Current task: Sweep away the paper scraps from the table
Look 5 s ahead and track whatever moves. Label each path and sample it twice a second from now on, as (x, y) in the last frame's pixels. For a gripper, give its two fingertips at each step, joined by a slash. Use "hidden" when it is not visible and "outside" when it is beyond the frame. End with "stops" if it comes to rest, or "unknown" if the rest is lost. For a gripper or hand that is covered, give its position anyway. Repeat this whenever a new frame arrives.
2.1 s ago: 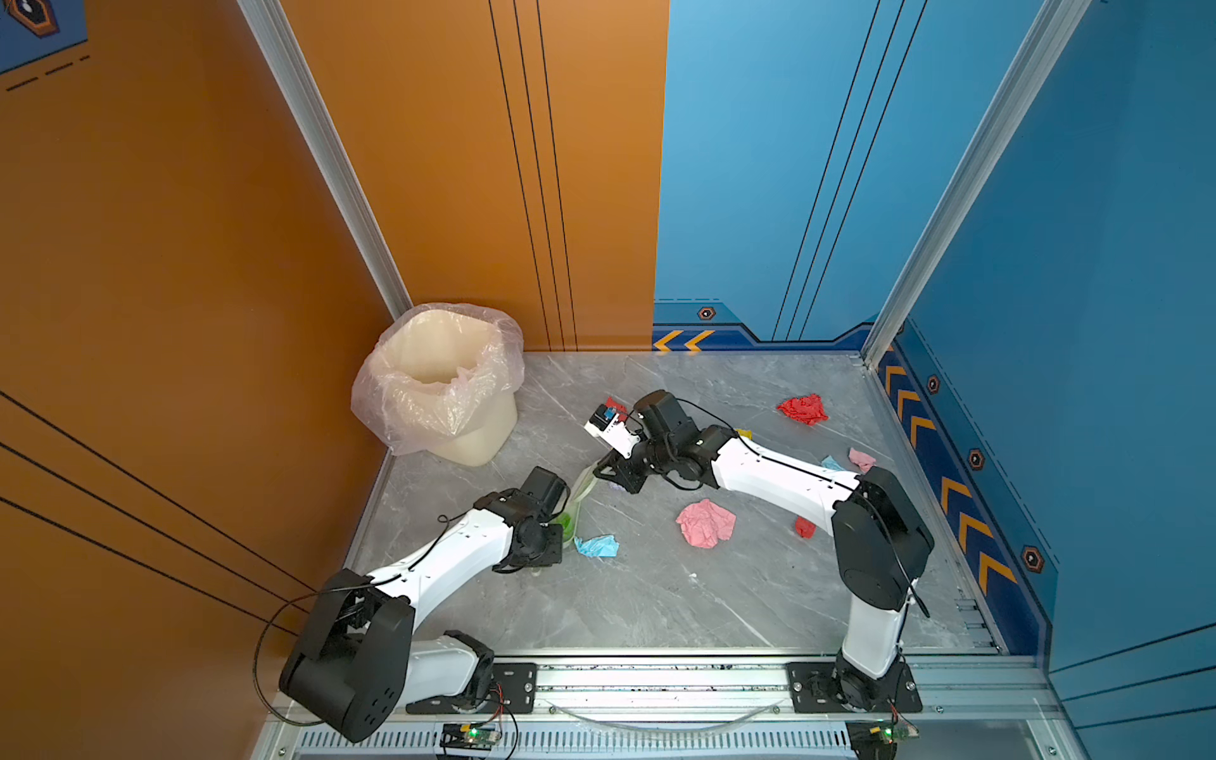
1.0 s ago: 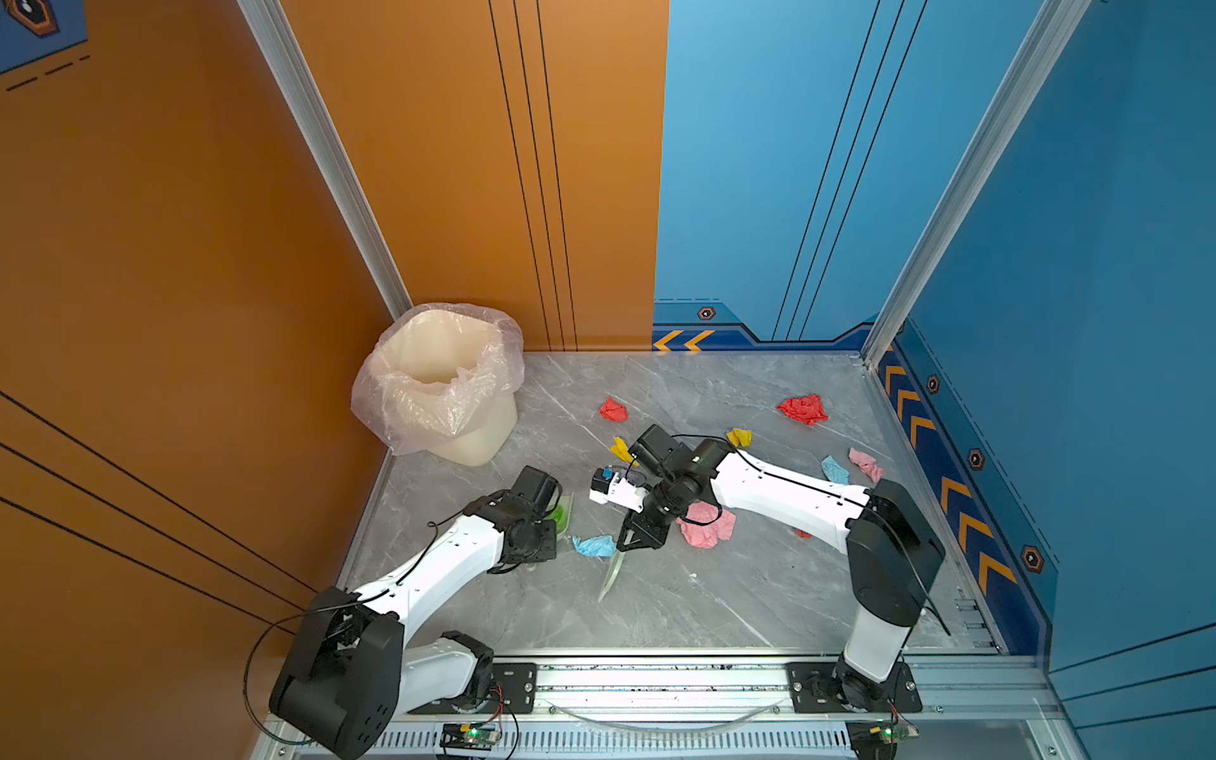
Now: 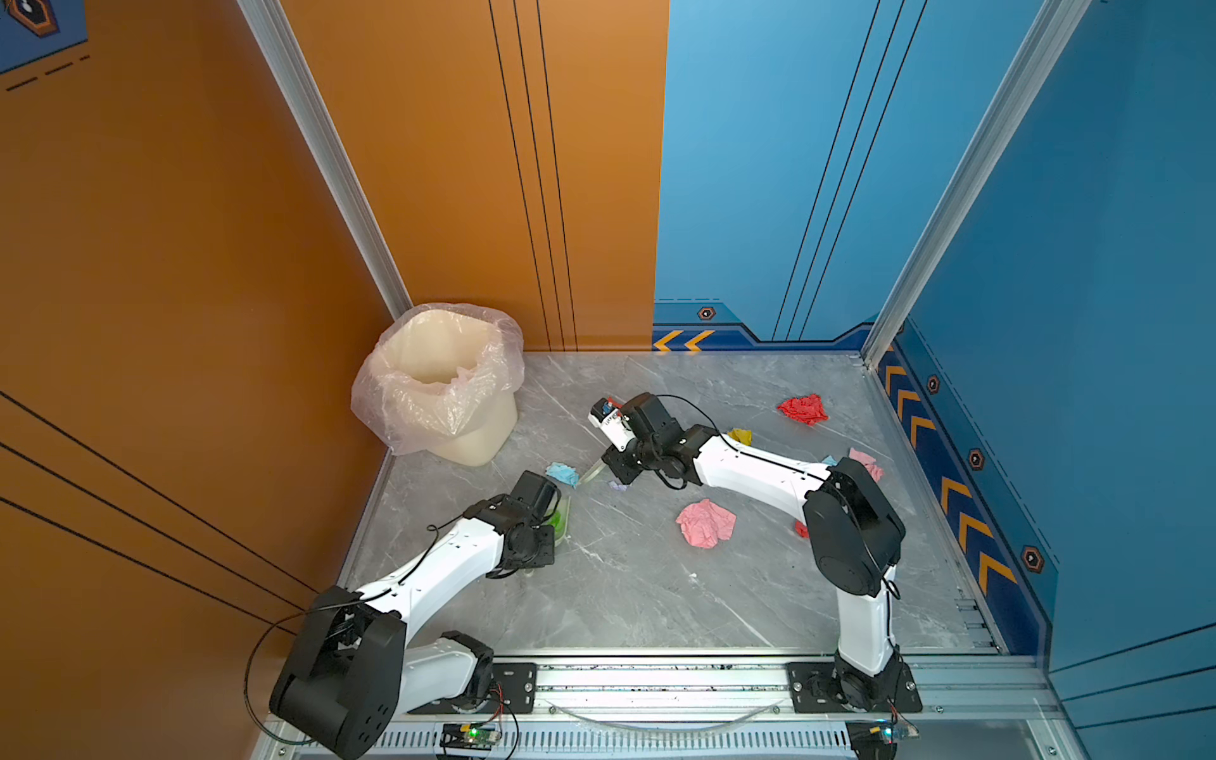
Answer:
pale green dustpan: (549, 521) (552, 521) (555, 522) (557, 521) (557, 519) (555, 503) (555, 473) (557, 429) (543, 386) (471, 345) (435, 334)
pale hand brush: (599, 467) (592, 444) (585, 460) (580, 484) (583, 486) (599, 443) (642, 410) (656, 418) stops
green paper scrap: (557, 521) (559, 521) (562, 521) (564, 526) (564, 524) (564, 509) (560, 483) (560, 441) (549, 397) (482, 353) (452, 342)
light blue paper scrap: (562, 475) (562, 475) (562, 481) (566, 505) (566, 511) (562, 496) (560, 465) (557, 424) (547, 378) (477, 338) (450, 329)
robot's left gripper: (529, 556)/(539, 555) (533, 555)/(543, 555) (535, 555)/(545, 555) (537, 553)/(547, 552) (539, 548)/(549, 548) (537, 536)/(547, 535) (536, 508)/(547, 508) (538, 467)/(550, 467) (524, 422)/(536, 422) (459, 385)/(471, 383) (424, 370)/(437, 369)
robot's right gripper: (605, 457)/(610, 453) (597, 418)/(603, 414) (589, 451)/(595, 446) (583, 477)/(588, 472) (589, 478)/(594, 473) (607, 438)/(613, 434) (652, 409)/(659, 405) (665, 417)/(671, 413) stops

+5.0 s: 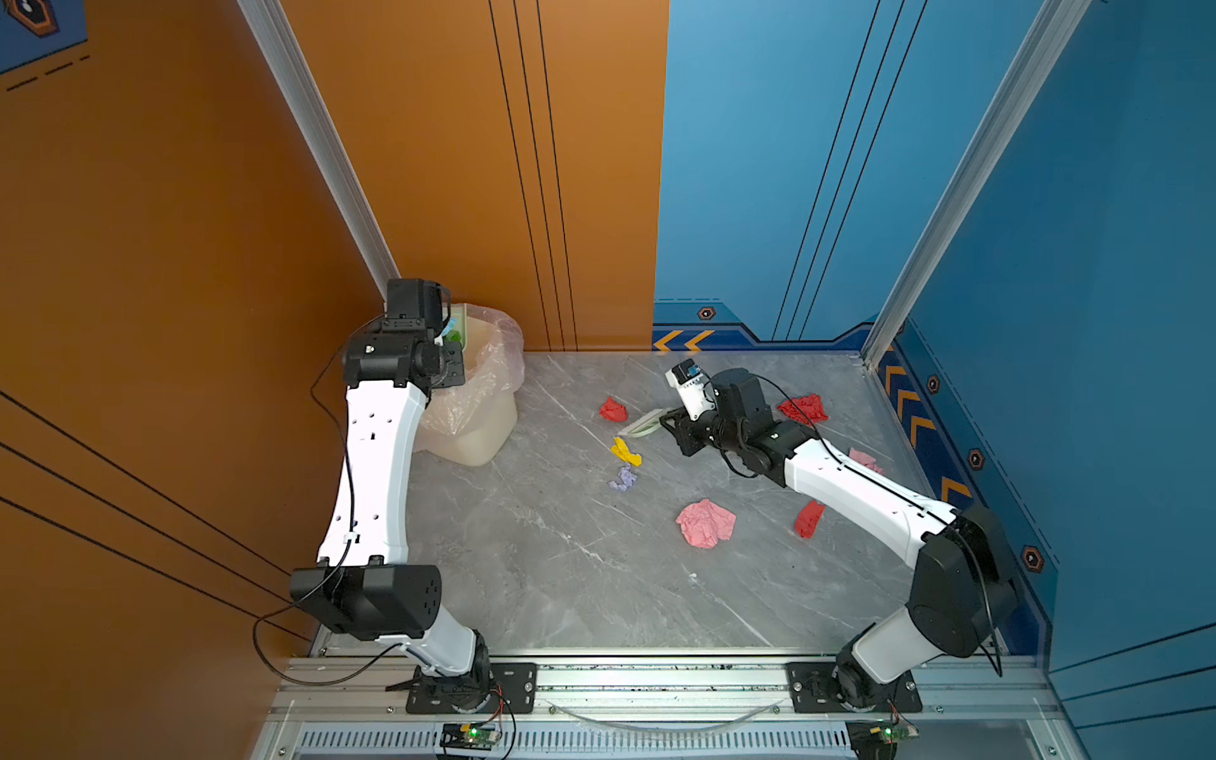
pale green dustpan: (435, 334) (422, 331) (410, 329) (404, 329) (398, 329) (394, 329) (393, 327) (390, 313) (428, 317) (477, 348) (523, 395)
pale hand brush: (650, 422) (654, 433) (650, 431) (649, 431) (648, 431) (649, 434) (650, 435) (650, 438) (651, 439) (658, 442) (662, 449)
green paper scrap: (452, 342) hidden hidden hidden (384, 321) (381, 318) hidden hidden hidden hidden hidden
robot's left gripper: (424, 370)/(437, 369) (409, 365)/(422, 365) (396, 363)/(408, 367) (386, 360)/(398, 366) (385, 358)/(395, 365) (379, 354)/(389, 362) (379, 355)/(387, 364) (379, 346)/(391, 353) (395, 349)/(408, 354) (459, 383)/(472, 384) (509, 430)/(520, 431)
robot's right gripper: (663, 420)/(669, 416) (664, 432)/(670, 428) (662, 430)/(668, 426) (661, 430)/(667, 426) (661, 429)/(667, 426) (661, 432)/(667, 428) (662, 434)/(667, 430) (662, 436)/(668, 433) (664, 437)/(669, 433) (669, 439)/(675, 436) (673, 447)/(680, 444)

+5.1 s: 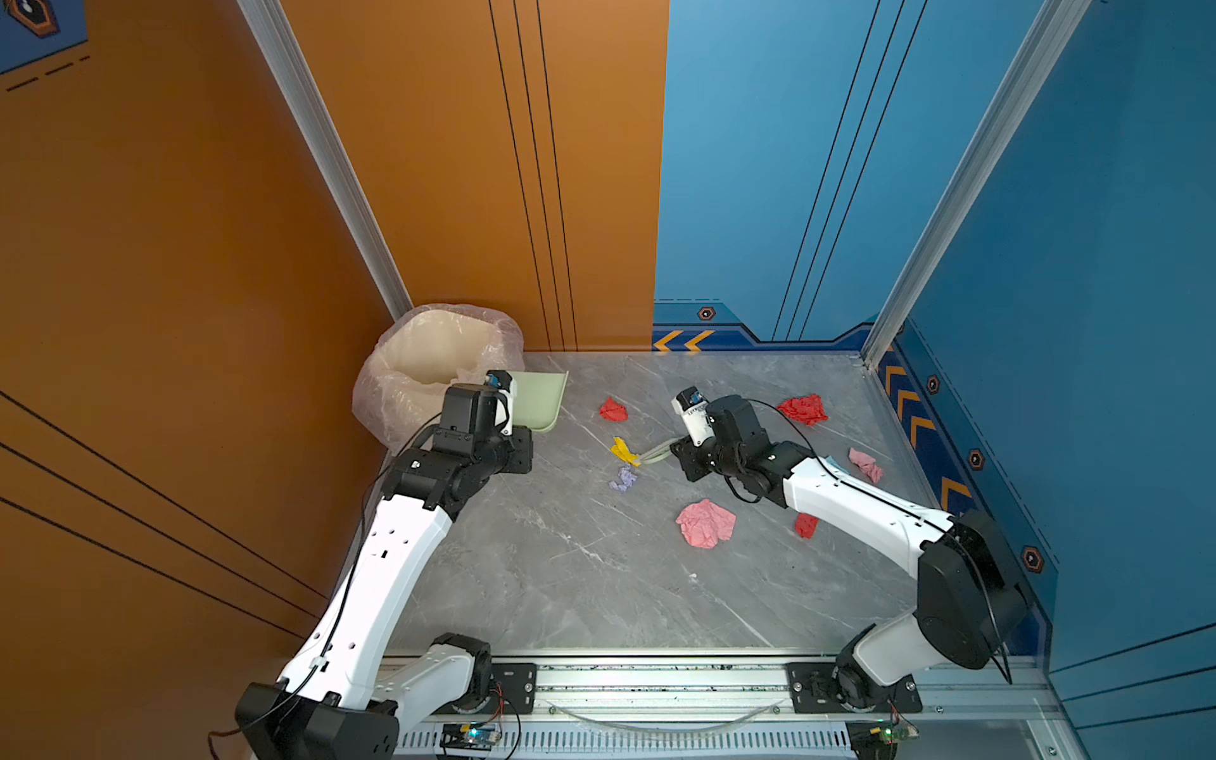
pale green dustpan: (532, 405) (557, 456) (583, 494) (610, 524) stops
pale hand brush: (663, 450) (656, 445) (661, 429) (657, 433) (652, 454) (647, 475) (642, 496) (631, 445) (624, 459) (625, 491) (634, 465)
long yellow paper scrap: (625, 452) (625, 452) (625, 452) (625, 452) (621, 457) (616, 462) (612, 467) (612, 467) (612, 481) (612, 504) (620, 497)
robot's left gripper: (518, 439)/(529, 439) (540, 487)/(550, 488) (562, 526)/(572, 527) (584, 553)/(594, 555) stops
robot's right gripper: (672, 448)/(679, 444) (664, 442)/(670, 438) (666, 421)/(674, 420) (665, 429)/(672, 428) (661, 428)/(668, 428) (651, 463)/(658, 461) (653, 484)/(660, 480) (645, 437)/(652, 434) (624, 456)/(631, 453) (630, 492)/(637, 488) (646, 464)/(652, 463)

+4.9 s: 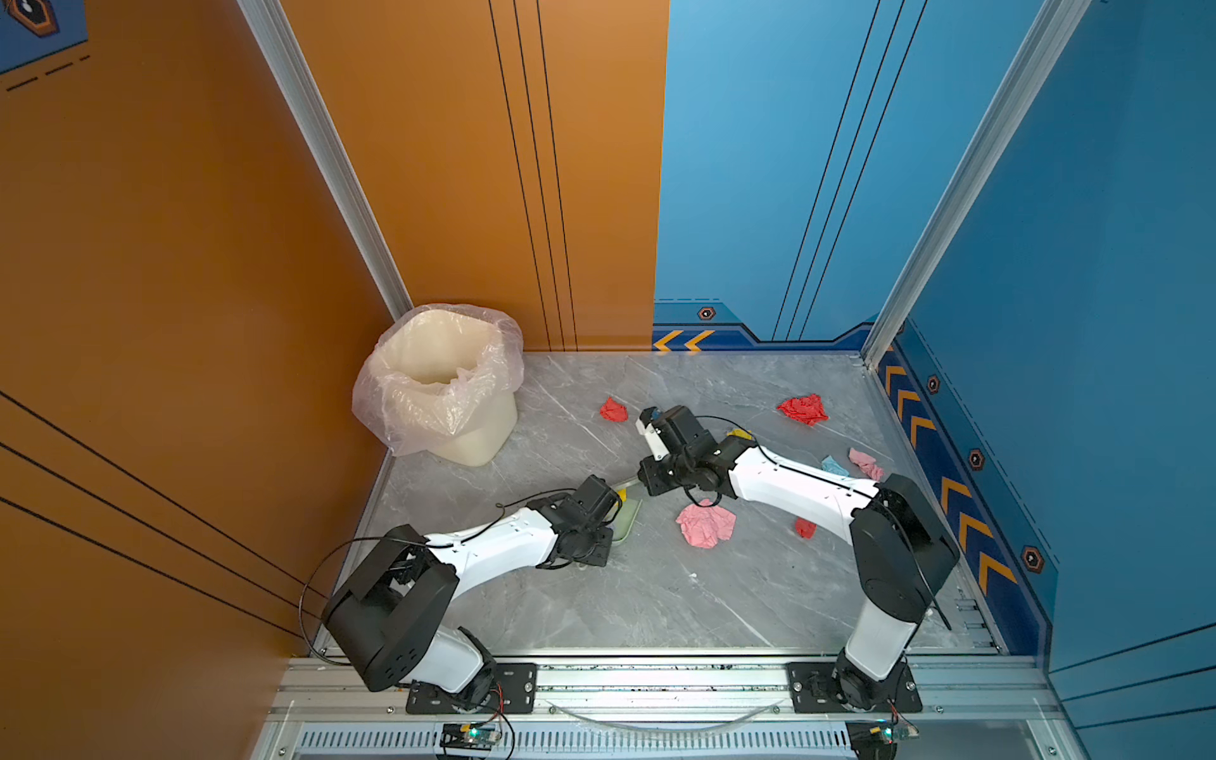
pale green dustpan: (614, 519) (614, 519) (614, 517) (614, 515) (614, 513) (614, 513) (614, 513) (611, 501) (606, 471) (600, 441) (557, 378)
pale hand brush: (635, 479) (633, 412) (627, 408) (630, 434) (634, 470) (639, 451) (631, 492) (638, 489) (657, 471) (676, 454) (678, 454)
long yellow paper scrap: (619, 498) (621, 496) (621, 494) (621, 497) (619, 507) (620, 509) (623, 517) (623, 504) (616, 473) (609, 441) (569, 375)
purple paper scrap: hidden hidden hidden hidden hidden hidden hidden (616, 514) (608, 483) (600, 453) (561, 389)
small red paper scrap: (612, 408) (612, 408) (610, 407) (613, 435) (616, 483) (618, 488) (621, 506) (620, 495) (611, 463) (602, 432) (560, 367)
robot's left gripper: (588, 547)/(598, 549) (589, 547)/(598, 549) (590, 545)/(600, 547) (590, 544)/(599, 545) (591, 542)/(600, 543) (591, 541)/(600, 543) (591, 541)/(600, 543) (591, 541)/(601, 542) (592, 525)/(601, 527) (579, 476)/(589, 478) (543, 408)/(554, 408)
robot's right gripper: (640, 475)/(647, 473) (643, 409)/(650, 408) (634, 407)/(640, 406) (644, 435)/(651, 434) (647, 465)/(653, 462) (649, 445)/(655, 443) (635, 493)/(641, 488) (652, 475)/(658, 472) (671, 446)/(678, 443) (689, 446)/(696, 444) (688, 448)/(694, 447)

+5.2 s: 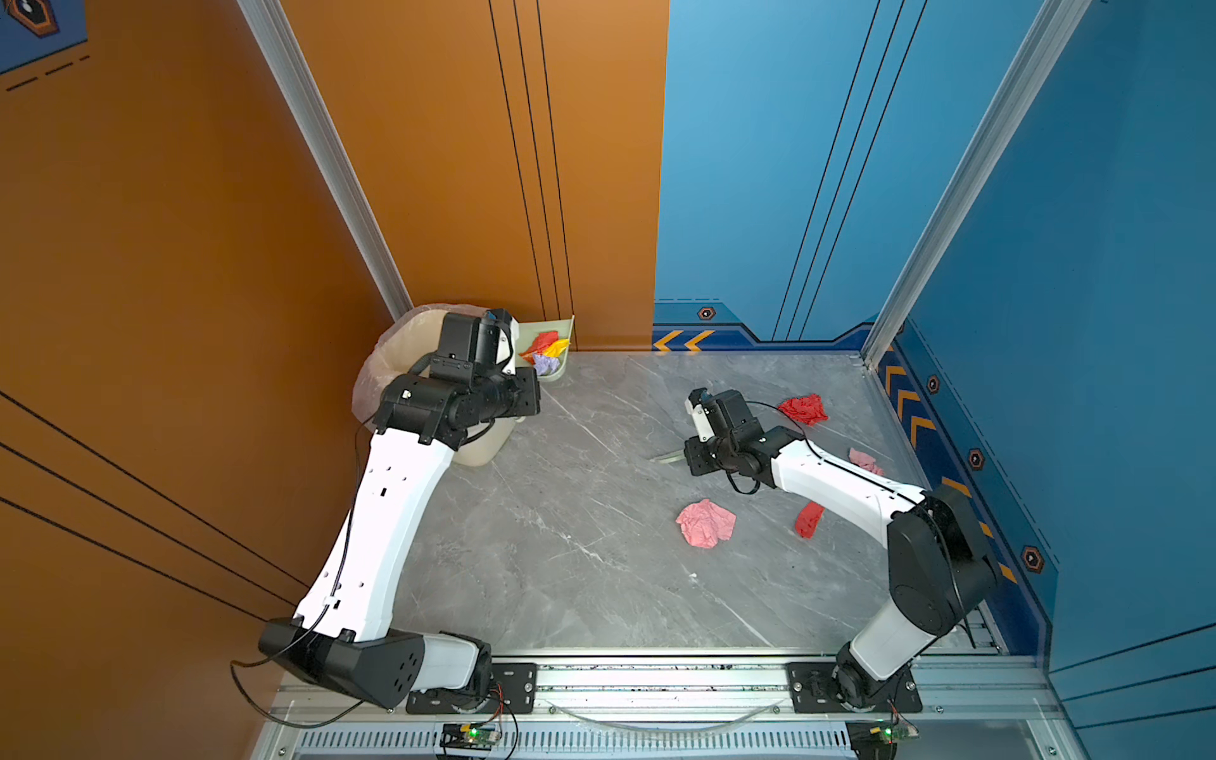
pale green dustpan: (540, 353) (488, 336) (477, 335) (465, 333) (463, 329) (461, 318) (456, 302) (452, 291) (486, 304) (579, 370) (624, 461)
pale hand brush: (676, 456) (676, 456) (676, 458) (675, 459) (671, 460) (669, 462) (670, 463) (678, 458) (704, 452) (737, 458) (769, 466)
long yellow paper scrap: (553, 350) (502, 323) (476, 323) (451, 323) (446, 322) hidden hidden hidden hidden hidden hidden
purple paper scrap: (545, 365) (496, 340) (477, 340) (457, 340) hidden hidden hidden hidden hidden hidden hidden
small red paper scrap: (543, 342) (492, 321) hidden hidden hidden hidden hidden hidden hidden hidden hidden
robot's left gripper: (526, 390)/(537, 389) (489, 370)/(498, 366) (464, 366)/(470, 359) (468, 365)/(472, 357) (470, 356)/(473, 347) (472, 346)/(472, 336) (469, 330)/(468, 320) (467, 320)/(467, 310) (491, 331)/(497, 325) (578, 412)/(587, 412) (597, 492)/(607, 495)
robot's right gripper: (687, 452)/(694, 451) (688, 453)/(695, 451) (688, 453)/(694, 451) (686, 456)/(693, 454) (683, 455)/(690, 454) (680, 459)/(686, 457) (682, 459)/(689, 457) (686, 460)/(693, 458) (718, 444)/(726, 443) (755, 466)/(763, 466) (782, 465)/(790, 467)

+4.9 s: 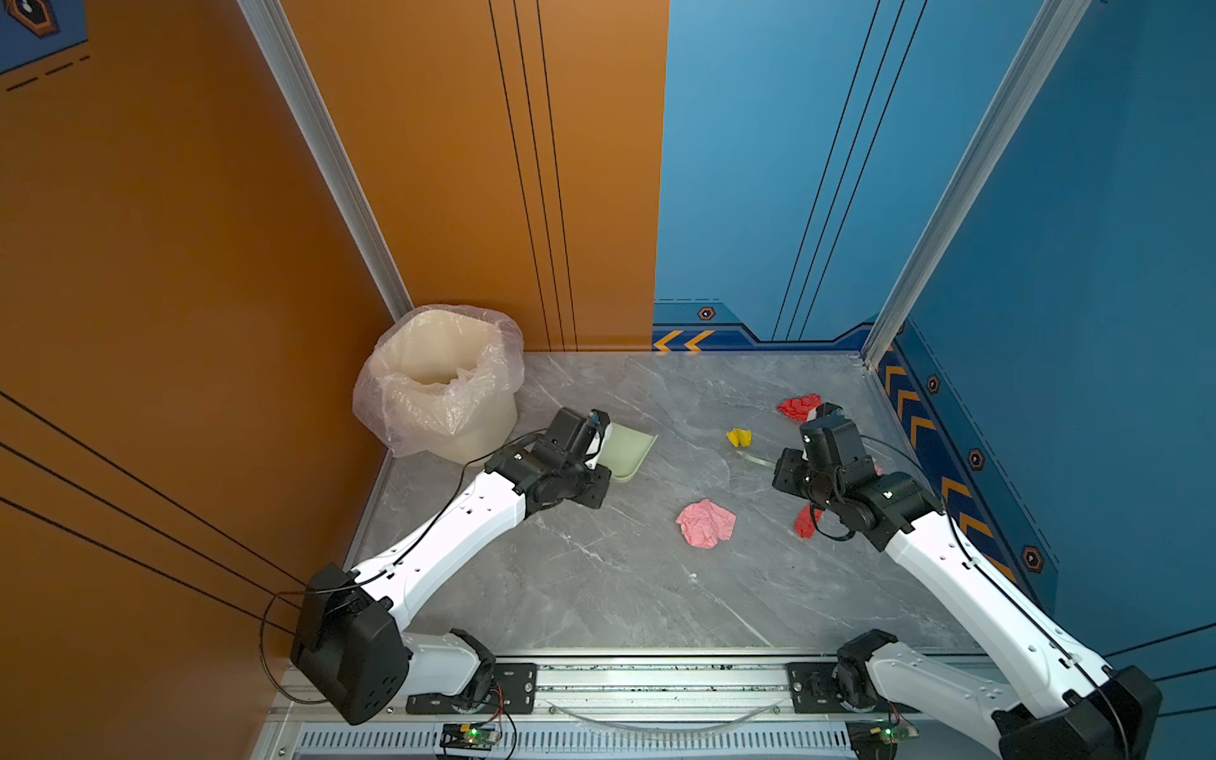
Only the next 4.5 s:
pale green dustpan: (621, 452) (642, 512) (650, 540) (649, 552) (647, 554) (651, 547) (652, 543) (651, 543) (648, 541) (650, 530)
pale hand brush: (768, 464) (774, 479) (761, 492) (751, 511) (717, 519) (701, 502) (709, 483) (696, 492) (681, 507) (705, 477)
large pink paper scrap: (705, 522) (705, 522) (705, 522) (704, 522) (690, 521) (671, 518) (671, 517) (666, 522) (646, 541) (648, 524)
robot's left gripper: (595, 481)/(604, 485) (605, 533)/(614, 539) (610, 550)/(618, 558) (609, 561)/(616, 569) (609, 564)/(615, 573) (607, 558)/(614, 566) (612, 557)/(619, 564) (611, 558)/(619, 565) (611, 559)/(618, 566) (615, 530)/(623, 536)
robot's right gripper: (780, 464)/(788, 467) (782, 481)/(790, 485) (766, 487)/(775, 488) (754, 506)/(762, 505) (723, 511)/(729, 507) (703, 499)/(709, 494) (727, 465)/(735, 463) (703, 488)/(710, 486) (679, 508)/(686, 506) (720, 466)/(727, 466)

